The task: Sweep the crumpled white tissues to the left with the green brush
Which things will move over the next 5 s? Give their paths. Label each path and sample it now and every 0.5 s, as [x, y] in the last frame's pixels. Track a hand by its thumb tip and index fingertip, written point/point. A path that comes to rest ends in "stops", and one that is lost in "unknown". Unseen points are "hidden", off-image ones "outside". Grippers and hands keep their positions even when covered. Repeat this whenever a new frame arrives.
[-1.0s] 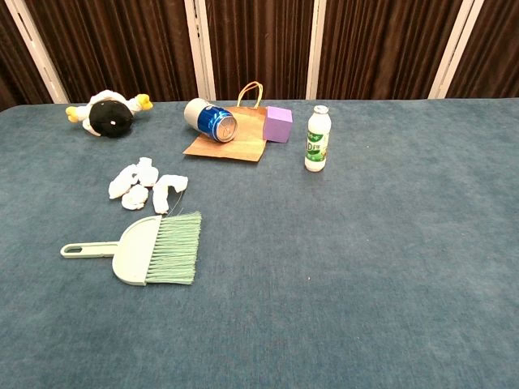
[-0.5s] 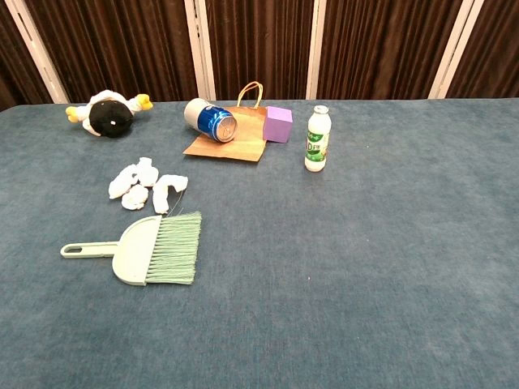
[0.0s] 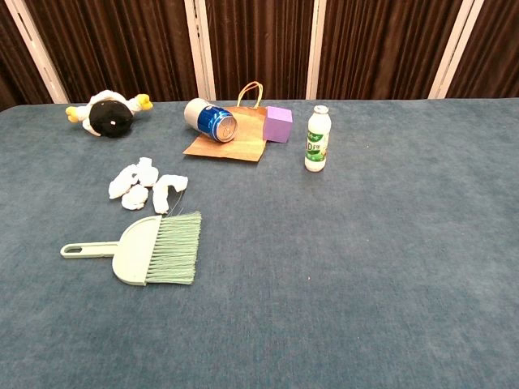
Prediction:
green hand brush: [146, 250] [146, 250] [146, 250] [145, 248] [151, 224] [168, 160] [175, 163] [156, 165] [86, 149] [75, 137] [140, 155]
elongated crumpled white tissue: [123, 182] [123, 182] [123, 182] [123, 182] [123, 182] [123, 182] [123, 182] [122, 182] [100, 183] [72, 182] [75, 178]
small crumpled white tissue: [147, 173] [147, 173] [147, 173] [147, 173] [147, 173] hidden [147, 173] [147, 173] hidden [132, 175] [132, 175]
round crumpled white tissue: [135, 197] [135, 197] [135, 197] [135, 197] [135, 197] [135, 197] [135, 197] [134, 197] [112, 199] [77, 210] [71, 221]
bent crumpled white tissue: [168, 190] [168, 190] [168, 190] [168, 190] [168, 190] [168, 190] [168, 190] [168, 190] hidden [97, 187] [96, 187]
left robot hand: outside [71, 247]/[84, 222] [96, 257]/[106, 235] [96, 258]/[102, 238] [96, 218]/[103, 199] [110, 149]/[118, 130] [127, 146]/[134, 130] [112, 145]/[118, 131] [77, 141]/[84, 126] outside [95, 137]/[102, 124]

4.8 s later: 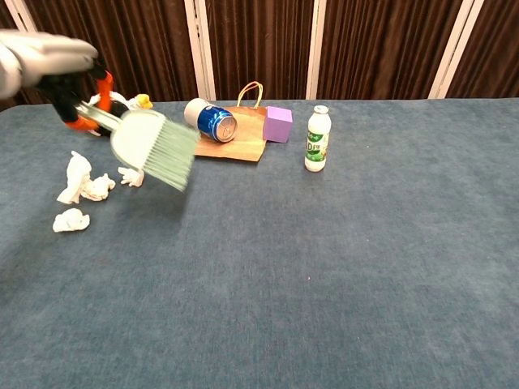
green hand brush: [144, 143] [135, 173] [4, 141] [39, 147] [57, 174] [25, 165] [8, 128] [51, 190] [24, 176] [9, 138] [38, 209]
elongated crumpled white tissue: [75, 178] [75, 178] [36, 187] [15, 201] [6, 206] stops
small crumpled white tissue: [132, 175] hidden [80, 165] hidden [79, 165] stops
round crumpled white tissue: [71, 221] [71, 221] [71, 221] [71, 221] [71, 221] [71, 221] [71, 221] hidden [43, 204] stops
bent crumpled white tissue: [96, 187] [96, 187] [96, 187] [96, 187] hidden [61, 190] [60, 190] hidden [62, 186] stops
left robot hand: [96, 124]/[104, 111] [92, 156]/[98, 143] outside [0, 136]/[6, 121] [5, 161]/[12, 147] outside outside [7, 183]/[19, 169] outside outside [0, 243]/[15, 208]

